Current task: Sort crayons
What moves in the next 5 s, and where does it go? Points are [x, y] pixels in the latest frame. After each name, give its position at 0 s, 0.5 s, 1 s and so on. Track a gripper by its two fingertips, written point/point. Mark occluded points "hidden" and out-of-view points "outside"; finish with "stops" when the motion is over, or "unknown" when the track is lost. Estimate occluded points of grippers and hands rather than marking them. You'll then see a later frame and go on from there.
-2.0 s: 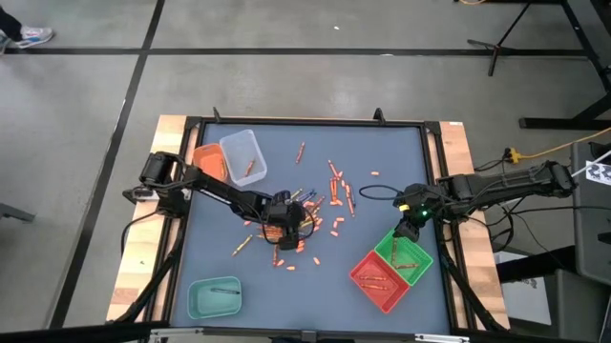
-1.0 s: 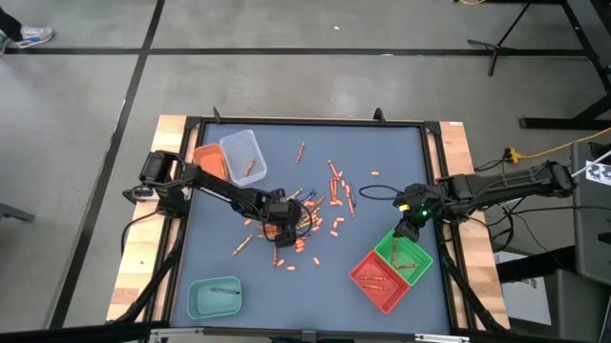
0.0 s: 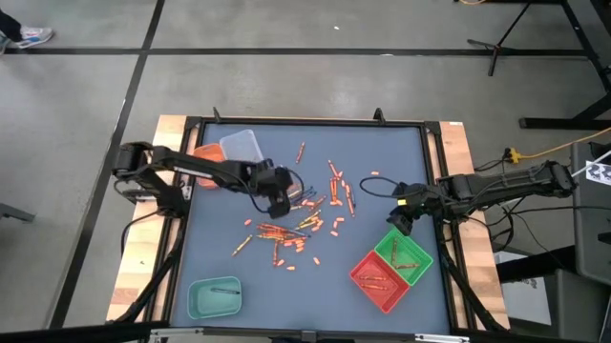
robot's left gripper: [285, 189]/[285, 189] [259, 162]/[259, 163] [247, 157]/[247, 158] [245, 155]/[249, 159] [257, 154]/[261, 159] [282, 177]/[284, 181] [286, 203]/[287, 207] [285, 212]/[285, 216] [284, 212]/[284, 216] [284, 213]/[284, 215] [285, 208]/[285, 210]

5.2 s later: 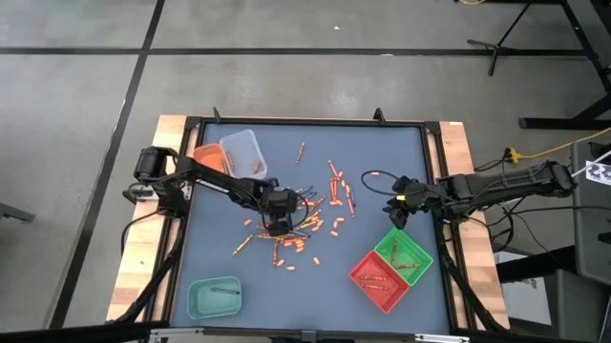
robot's left gripper: [284, 209]/[284, 211] [284, 211]/[284, 213] [284, 210]/[284, 210] [269, 187]/[269, 187] [218, 164]/[219, 164] [207, 160]/[209, 162] [211, 158]/[216, 161] [233, 160]/[237, 163] [244, 165]/[248, 169] stops
robot's right gripper: [384, 209]/[388, 203] [384, 209]/[388, 203] [384, 209]/[388, 203] [383, 209]/[387, 203] [383, 209]/[387, 203] [382, 204]/[387, 198] [378, 200]/[382, 195] [367, 193]/[372, 188] [356, 198]/[361, 193] stops

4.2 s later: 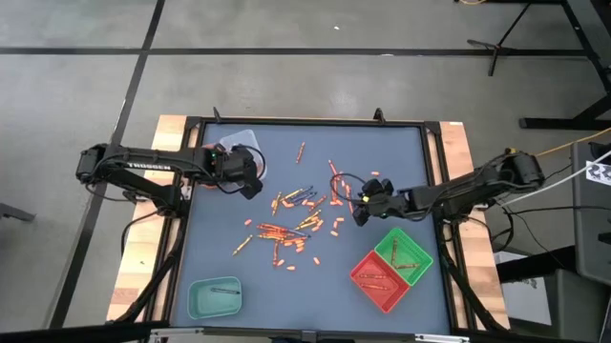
blue crayon: [352, 197] [352, 197] [352, 197] [352, 197] [352, 197] [351, 197] [338, 197] [321, 202] [310, 204] [303, 205] [300, 205]
red crayon: [350, 206] [350, 206] [350, 206] [350, 205] [349, 204] [348, 204] [337, 199] [329, 191] stops
robot's left gripper: [245, 167]/[249, 171] [248, 168]/[251, 171] [248, 168]/[251, 171] [248, 168]/[252, 171] [253, 167]/[257, 171] [261, 176]/[263, 180] [272, 193]/[274, 198] [272, 199]/[273, 205] [282, 199]/[282, 205] [283, 199]/[284, 205] [289, 202]/[289, 208]
robot's right gripper: [353, 200]/[358, 195] [353, 198]/[359, 193] [352, 199]/[358, 194] [352, 201]/[358, 195] [354, 199]/[357, 196] [355, 198]/[356, 197] [343, 199]/[343, 198] [322, 208]/[322, 207] [312, 206]/[312, 205] [304, 205]/[304, 203] [302, 207]/[302, 206]

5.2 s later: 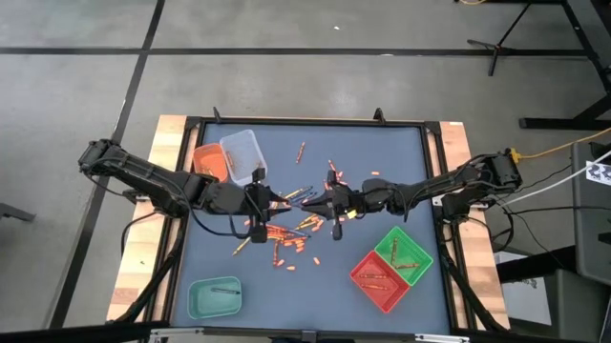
blue crayon: [299, 206] [299, 206] [299, 206] [299, 206] [288, 216] [267, 234] [246, 252] hidden hidden hidden [222, 302]
blue crayon: [225, 291] [225, 291] [225, 291] [225, 291] [225, 291] [225, 291] [225, 291] [225, 291] [225, 291] [225, 291] [215, 306]
robot's left gripper: [291, 203]/[291, 209] [294, 202]/[294, 209] [294, 203]/[294, 207] [294, 205]/[294, 206] [294, 205]/[294, 206] [281, 209]/[281, 210] [246, 252]/[246, 253] [215, 272]/[216, 273] [203, 275]/[203, 275] [205, 272]/[206, 274] [216, 260]/[220, 266]
robot's right gripper: [302, 207]/[302, 205] [302, 206]/[302, 205] [302, 206]/[302, 205] [302, 207]/[302, 205] [302, 209]/[302, 203] [311, 221]/[311, 211] [322, 224]/[321, 215] stops

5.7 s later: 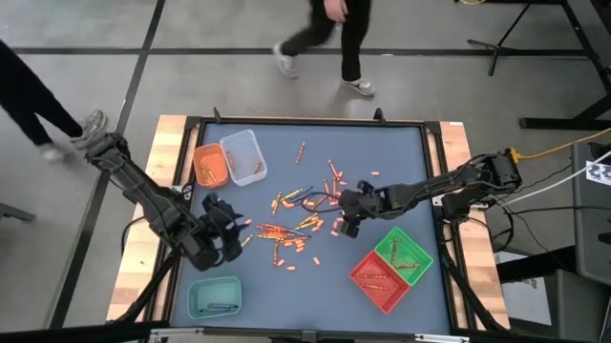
red crayon: [335, 190] [335, 190] [335, 190] [335, 190] [335, 191] [336, 194] [337, 197] hidden hidden [380, 279] [377, 281]
robot's left gripper: [245, 216]/[249, 224] [250, 201]/[255, 209] stops
robot's right gripper: [341, 213]/[344, 205] [347, 210]/[351, 203] [346, 211]/[350, 203] [347, 213]/[351, 206] [349, 210]/[349, 210] [347, 210]/[348, 209] [352, 208]/[353, 207] [368, 215]/[368, 214] [397, 243]/[397, 242] [406, 255]/[406, 254] [403, 258]/[408, 249]

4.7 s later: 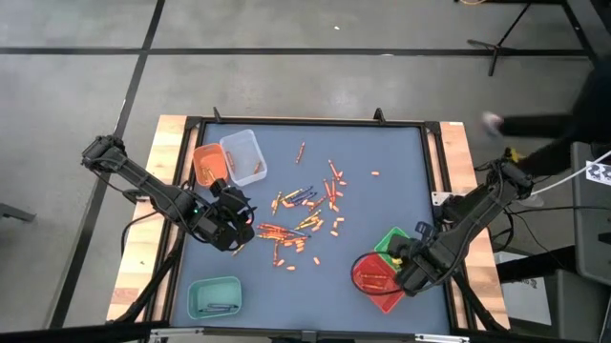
red-orange crayon: [275, 254] [275, 254] hidden hidden hidden hidden hidden hidden [302, 237] [308, 233] [319, 227]
robot's left gripper: [252, 200]/[257, 208] [256, 206]/[260, 213] [278, 239]/[281, 247] [274, 248]/[278, 254] [274, 249]/[277, 254] [275, 251]/[275, 252] [275, 251]/[275, 251] [286, 249]/[286, 249] [300, 238]/[300, 239] [319, 223]/[319, 224] [323, 220]/[323, 221]
robot's right gripper: [405, 256]/[407, 253] [403, 259]/[407, 249] [391, 248]/[396, 238] [386, 244]/[391, 234] [384, 246]/[390, 236] [383, 246]/[389, 237] [378, 243]/[382, 233] [367, 246]/[369, 235] [345, 238]/[346, 226] [329, 231]/[328, 220] [328, 227]/[326, 216]

